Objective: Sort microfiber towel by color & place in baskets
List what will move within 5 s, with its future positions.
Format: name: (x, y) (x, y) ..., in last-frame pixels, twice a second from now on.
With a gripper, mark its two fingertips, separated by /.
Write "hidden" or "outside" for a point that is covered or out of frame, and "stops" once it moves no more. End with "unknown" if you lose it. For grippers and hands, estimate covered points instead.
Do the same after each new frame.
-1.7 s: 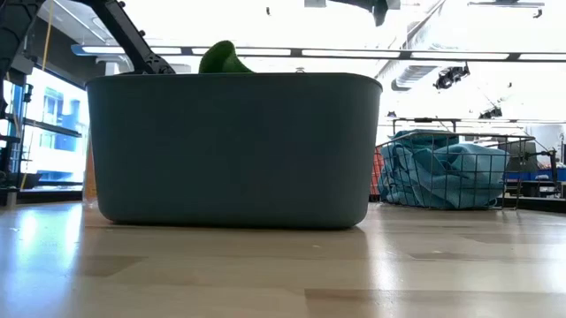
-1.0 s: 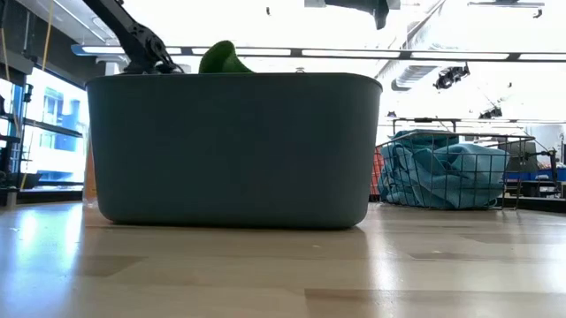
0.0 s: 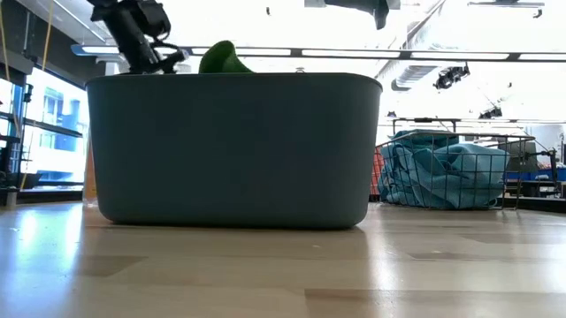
robot's left gripper: (160, 109)/(177, 101) (192, 57)/(203, 45) outside outside outside outside outside (259, 6)/outside (254, 93)/(268, 84) (260, 152)/(276, 149) (257, 185)/(273, 184)
robot's right gripper: outside outside/(324, 0) outside outside outside outside outside outside outside outside outside

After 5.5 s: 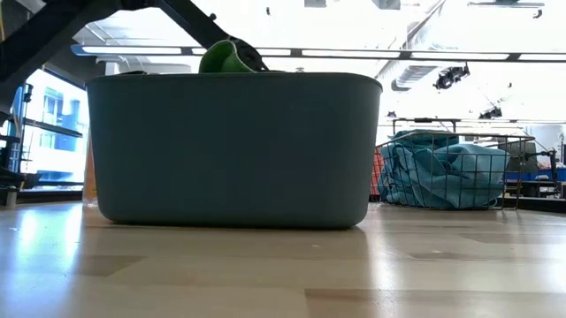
green microfiber towel: hidden hidden hidden hidden (277, 76) (273, 47) (261, 12) (263, 2) (266, 17) (269, 46) (269, 65)
robot's left gripper: (254, 200)/(266, 201) (258, 201)/(258, 201) (257, 199)/(257, 199) (268, 131)/(268, 131) (267, 51)/(267, 51) (266, 27)/(266, 27) outside outside outside outside (256, 0)/(256, 0)

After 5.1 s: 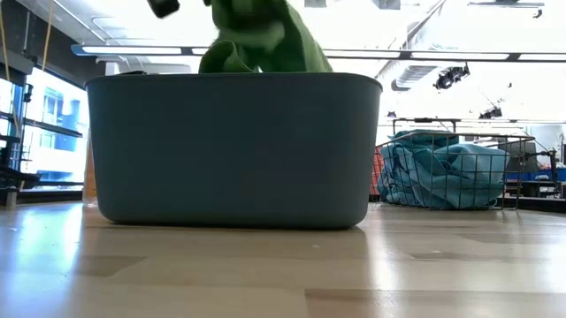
green microfiber towel: (269, 69) (267, 92) (266, 115) hidden hidden hidden hidden hidden (279, 104) (281, 97) (281, 97)
robot's left gripper: (261, 17)/(261, 17) (246, 93)/(246, 93) (246, 144)/(246, 144) (241, 171)/(241, 171) (249, 188)/(249, 188) (255, 188)/(246, 189) (275, 186)/(240, 191) (288, 159)/(250, 162) (283, 132)/(246, 132) (287, 96)/(252, 95) (268, 26)/(242, 20)

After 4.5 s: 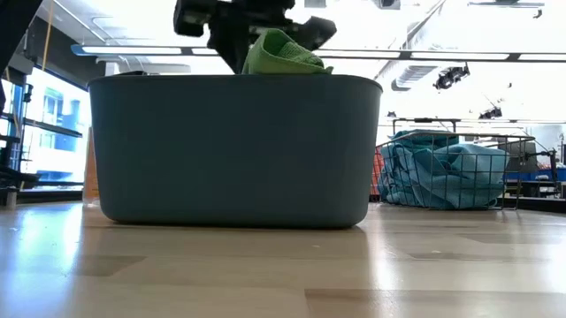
robot's left gripper: (287, 96)/(252, 95) (268, 26)/(242, 20) outside outside outside outside (180, 13)/outside (159, 22)/(155, 11) (158, 26)/(158, 24) (159, 30)/(159, 28) (160, 32)/(159, 31)
robot's right gripper: outside outside outside outside outside outside outside outside outside outside (455, 14)/(455, 14)

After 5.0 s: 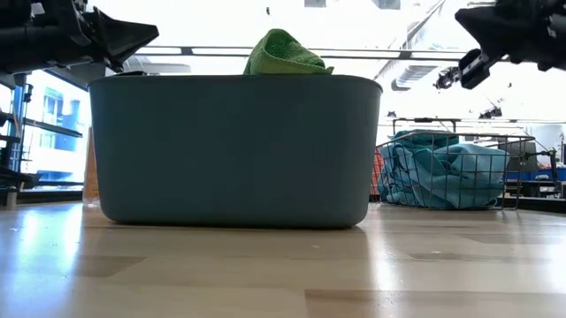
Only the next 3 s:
robot's right gripper: (455, 14)/(455, 14) (455, 40)/(455, 40) (456, 95)/(456, 95) stops

